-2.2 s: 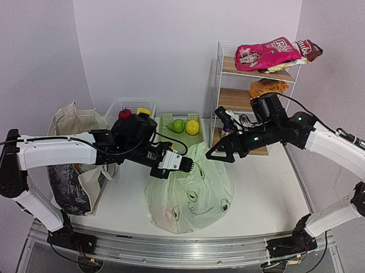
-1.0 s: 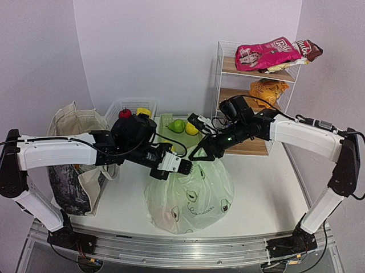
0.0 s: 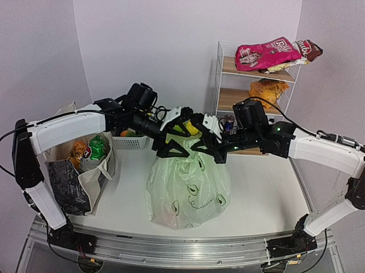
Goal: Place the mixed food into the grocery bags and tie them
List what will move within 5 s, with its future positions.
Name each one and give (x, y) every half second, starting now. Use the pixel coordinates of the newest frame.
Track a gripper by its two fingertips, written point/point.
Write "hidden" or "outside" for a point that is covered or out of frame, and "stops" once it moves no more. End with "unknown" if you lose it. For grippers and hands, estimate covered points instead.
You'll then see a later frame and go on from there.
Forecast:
green avocado-print plastic bag: (188, 187) (188, 186) (188, 185) (188, 185) (187, 184) (185, 189) (182, 195) (180, 200) stops
robot's left gripper: (189, 135)/(188, 155) (196, 153)/(195, 159) (190, 154)/(190, 154) (187, 149)/(188, 149) (185, 145)/(185, 145) (183, 154)/(183, 154) (164, 132)/(161, 157) (175, 154)/(174, 164) (176, 167)/(174, 175) (172, 177)/(172, 179) (174, 174)/(174, 174)
robot's right gripper: (192, 147)/(192, 147) (192, 146)/(192, 146) (194, 148)/(195, 148) (193, 148)/(193, 148) (188, 151)/(188, 151) (185, 163)/(185, 163) (183, 169)/(183, 169) (176, 187)/(176, 187) (173, 188)/(173, 188) (172, 188)/(172, 188) (173, 188)/(174, 185)

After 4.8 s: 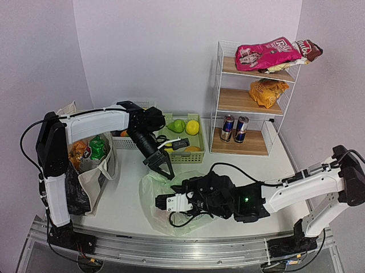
green avocado-print plastic bag: (179, 202) (181, 197) (182, 197) (182, 197) (182, 197) (182, 197) (182, 197) (182, 191) (177, 179) (173, 176) (171, 178)
robot's left gripper: (173, 177)/(173, 177) (174, 166)/(174, 166) (175, 168)/(175, 169) (175, 168)/(175, 168) (174, 169)/(174, 169) (176, 161)/(177, 165) (175, 164)/(177, 167) (175, 159)/(175, 159) (170, 140)/(170, 141) (157, 133)/(157, 134) (158, 137)/(158, 137)
robot's right gripper: (173, 188)/(173, 188) (174, 190)/(184, 164) (197, 171)/(211, 164) (192, 186)/(206, 181) (192, 184)/(197, 183) (194, 182)/(194, 182) (194, 182)/(194, 182) (194, 182)/(195, 182) (212, 184)/(212, 184) (230, 205)/(230, 205) (184, 164)/(200, 171)

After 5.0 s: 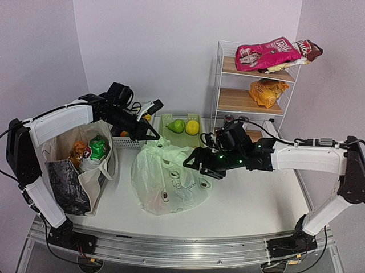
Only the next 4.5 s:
green avocado-print plastic bag: (171, 178) (170, 179) (171, 177) (175, 175) (178, 173) (180, 176) (169, 170) (160, 169) stops
robot's left gripper: (158, 138)/(158, 138) (158, 140)/(158, 140) (157, 138)/(157, 138) (161, 139)/(162, 139) (155, 133)/(155, 133) (155, 138)/(155, 138) (141, 130)/(141, 130) (142, 125)/(142, 126) (144, 124)/(147, 130) (105, 78)/(121, 86)
robot's right gripper: (184, 164)/(200, 171) (179, 161)/(186, 165) (187, 167)/(187, 167) (204, 165)/(204, 165) (216, 179)/(216, 179) (227, 189)/(227, 189) (244, 214)/(244, 214) (241, 205)/(241, 205) (211, 170)/(217, 169) (234, 150)/(253, 154)

